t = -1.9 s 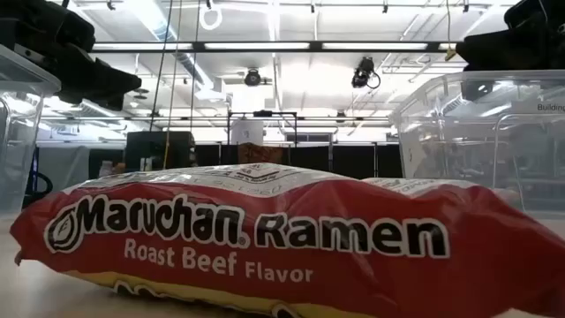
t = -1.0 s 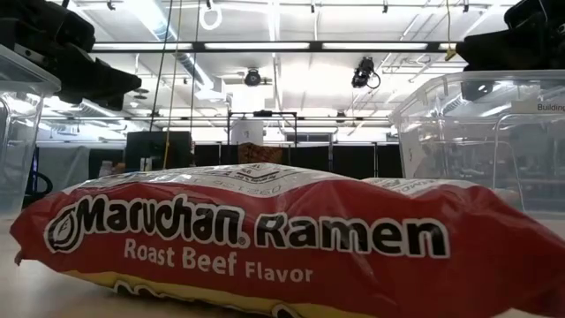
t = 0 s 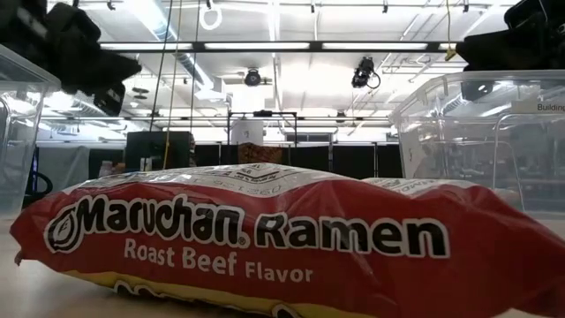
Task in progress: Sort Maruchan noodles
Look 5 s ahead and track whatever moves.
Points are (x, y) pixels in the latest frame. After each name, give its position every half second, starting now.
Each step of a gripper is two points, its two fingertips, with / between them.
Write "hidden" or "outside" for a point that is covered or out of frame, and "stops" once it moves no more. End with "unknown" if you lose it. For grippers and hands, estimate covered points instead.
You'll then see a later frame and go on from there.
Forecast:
red ramen packet: hidden hidden hidden hidden hidden hidden hidden hidden (370, 132) (429, 73) (456, 96)
robot's left gripper: (141, 65)/(138, 61) (142, 7)/(139, 2) (152, 32)/(151, 27) (152, 32)/(151, 27) (148, 22)/(147, 17) (148, 22)/(147, 17) (148, 20)/(147, 15) (148, 19)/(146, 14) (148, 19)/(146, 14) (146, 12)/(144, 6) outside
robot's right gripper: (464, 45)/(456, 51) (453, 3)/(449, 11) (408, 11)/(410, 17) (347, 64)/(352, 67) (339, 146)/(356, 143) (371, 186)/(387, 176) (381, 200)/(393, 191) (382, 194)/(383, 193) (367, 96)/(367, 96) (434, 30)/(434, 30) (438, 89)/(439, 89)

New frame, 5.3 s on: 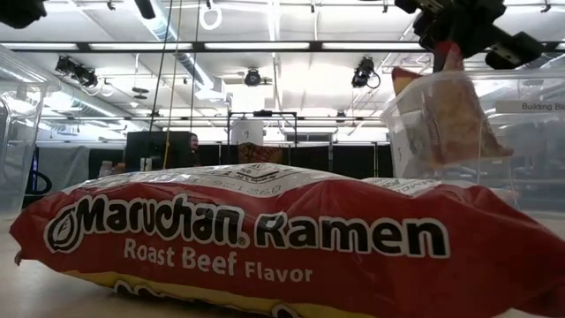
red ramen packet: (447, 111) (434, 146) (429, 152) (429, 156) (430, 160) stops
red ramen packet: hidden hidden hidden hidden hidden hidden hidden hidden (298, 111) (406, 69) (463, 83)
robot's right gripper: (438, 80)/(438, 81) (425, 118)/(425, 118) (421, 123)/(422, 123) (418, 122)/(428, 128) (344, 50)/(349, 59) (302, 124)/(302, 126) (308, 207)/(312, 197) (308, 208)/(310, 204) (299, 72)/(300, 73) (411, 8)/(412, 9) (453, 94)/(454, 94)

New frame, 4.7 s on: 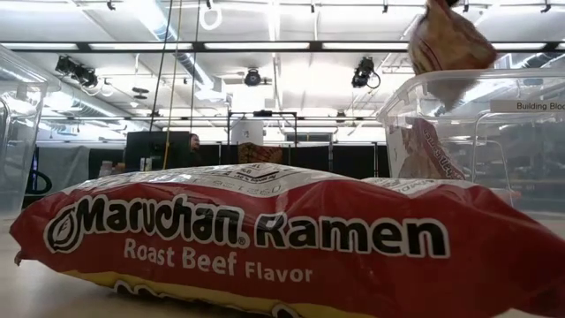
red ramen packet: (430, 163) (430, 163) (430, 163) (430, 163) (430, 163) (441, 149) (438, 159) (434, 165) (433, 165) (427, 166) (424, 167)
red ramen packet: (449, 52) (472, 104) (494, 156) (503, 178) (503, 178) (508, 170) (505, 179) (503, 184) (502, 185) (478, 162) (461, 152)
clear plastic bin with label: (485, 144) (485, 144) (485, 144) (485, 144) (485, 144) (490, 135) (496, 144) (496, 148) (496, 148) (491, 149) (487, 149)
robot's left gripper: outside outside outside outside (260, 3)/outside (236, 61)/(237, 59) (238, 68)/(239, 66) (229, 55)/(230, 53) (222, 50)/(222, 48) (223, 50)/(223, 47) (237, 36)/(238, 33)
robot's right gripper: (433, 29)/(433, 30) (448, 121)/(449, 121) (449, 127)/(452, 129) (459, 66)/(458, 77) (531, 127)/(524, 133) (528, 172)/(540, 171) (511, 169)/(525, 170) (481, 150)/(492, 153) (470, 157)/(463, 162) (459, 164)/(459, 164) (440, 108)/(440, 108)

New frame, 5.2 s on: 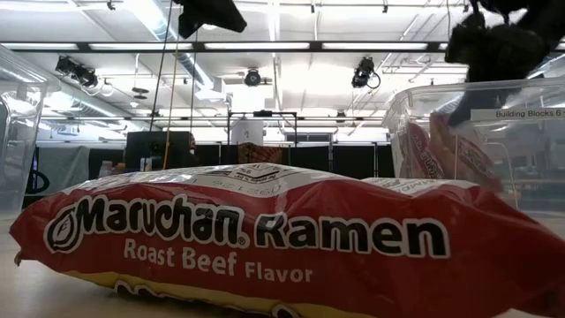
red ramen packet: (462, 161) (477, 171) (482, 179) stops
red roast beef ramen packet: (290, 243) (290, 243) (290, 243) (290, 243) (290, 243) (290, 243) (290, 243) (281, 252) (278, 252) (281, 248) (272, 243)
robot's left gripper: (243, 29)/(244, 26) (247, 34)/(249, 30) (248, 37)/(250, 33) (241, 29)/(242, 24) outside outside outside outside stops
robot's right gripper: (450, 128)/(450, 129) (454, 137)/(451, 140) (447, 98)/(442, 104) (383, 6)/(378, 18) outside outside/(520, 87) (481, 255)/(393, 192) (465, 285)/(365, 204) (472, 275)/(351, 183) (428, 270)/(337, 185) outside/(372, 239)

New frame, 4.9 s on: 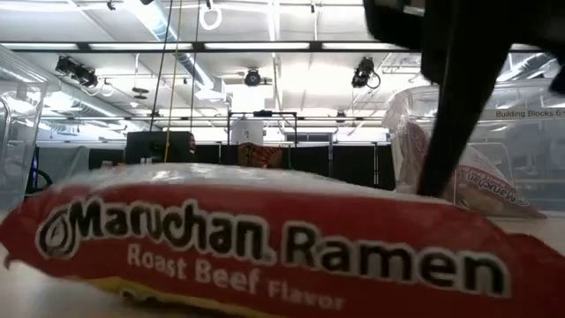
red roast beef ramen packet: (282, 246) (231, 231) (199, 219) (284, 93) (388, 31) (500, 51) (525, 108) (517, 161) (528, 170) stops
robot's left gripper: outside outside outside outside outside outside outside outside outside (150, 89)/(162, 88) (144, 129)/(159, 137)
robot's right gripper: outside/(399, 249) (400, 303)/(327, 234) (315, 253)/(304, 240) (316, 14)/(316, 15) outside (498, 23)/(498, 23) (508, 73)/(508, 73) (486, 125)/(488, 126) (449, 94)/(462, 103) (403, 12)/(407, 23) (399, 14)/(403, 24)

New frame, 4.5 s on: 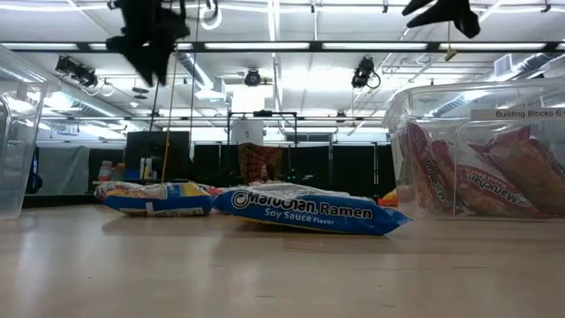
red ramen packet: (126, 193) (126, 193) (126, 193) (127, 193) (131, 189) (149, 160) (219, 100) (273, 83) (306, 84) (309, 84) (343, 68)
robot's left gripper: (150, 89)/(162, 88) (144, 129)/(159, 137) (124, 170)/(134, 190) (110, 185)/(118, 206) (119, 191)/(123, 202) (154, 147)/(159, 149) (223, 72)/(225, 63) (265, 93)/(268, 83) (292, 85)/(295, 74) (292, 81)/(297, 64) (241, 36)/(247, 9)
robot's right gripper: (403, 12)/(407, 23) (399, 14)/(403, 24) (391, 13)/(397, 22) (369, 18)/(375, 28) outside/(357, 5) outside outside (291, 48)/(278, 49) (304, 66)/(290, 62) (300, 65)/(293, 64) (332, 43)/(331, 47)

